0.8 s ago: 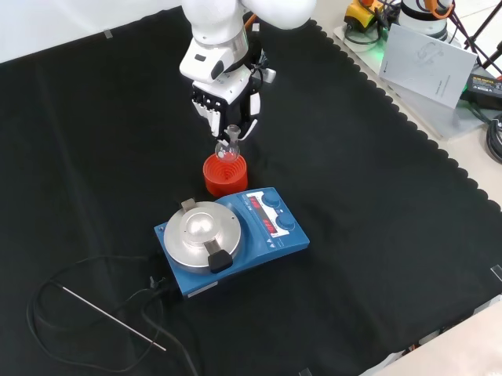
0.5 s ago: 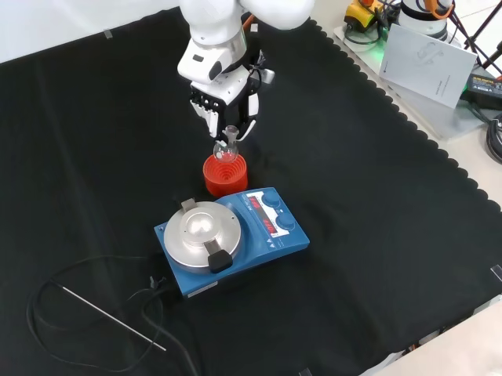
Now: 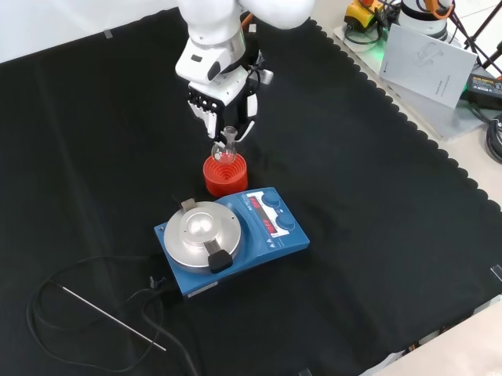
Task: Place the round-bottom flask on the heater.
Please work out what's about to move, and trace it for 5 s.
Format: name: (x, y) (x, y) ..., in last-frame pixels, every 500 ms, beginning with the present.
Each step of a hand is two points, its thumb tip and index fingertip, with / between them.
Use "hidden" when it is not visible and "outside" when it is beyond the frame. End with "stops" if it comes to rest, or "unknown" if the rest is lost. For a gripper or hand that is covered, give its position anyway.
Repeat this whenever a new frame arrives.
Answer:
clear round-bottom glass flask: (225, 147) (216, 146) (206, 146) (196, 150) (196, 160) (198, 168) (201, 182) (204, 196) (205, 202) stops
white and black robot hand: (235, 140)/(224, 142) (227, 138)/(214, 140) (217, 138)/(205, 139) (208, 142)/(195, 143) (208, 150)/(195, 152) (211, 159)/(197, 160) (213, 172)/(200, 174) (215, 186)/(202, 189) (216, 192)/(203, 195) stops

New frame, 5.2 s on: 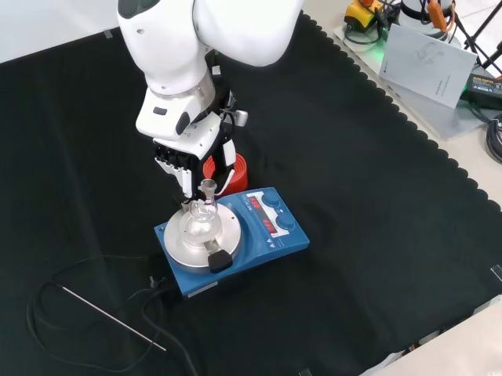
clear round-bottom glass flask: (204, 204) (206, 203) (209, 201) (206, 206) (202, 210) (199, 214) (199, 215) (200, 217) stops
white and black robot hand: (215, 193)/(202, 197) (217, 193)/(205, 196) (220, 190)/(208, 194) (217, 195)/(204, 199) (214, 199)/(200, 203) (211, 202)/(197, 207) (209, 203)/(195, 208) (209, 205)/(195, 210) (211, 207)/(196, 213) (215, 208)/(190, 218) (221, 206)/(172, 225)

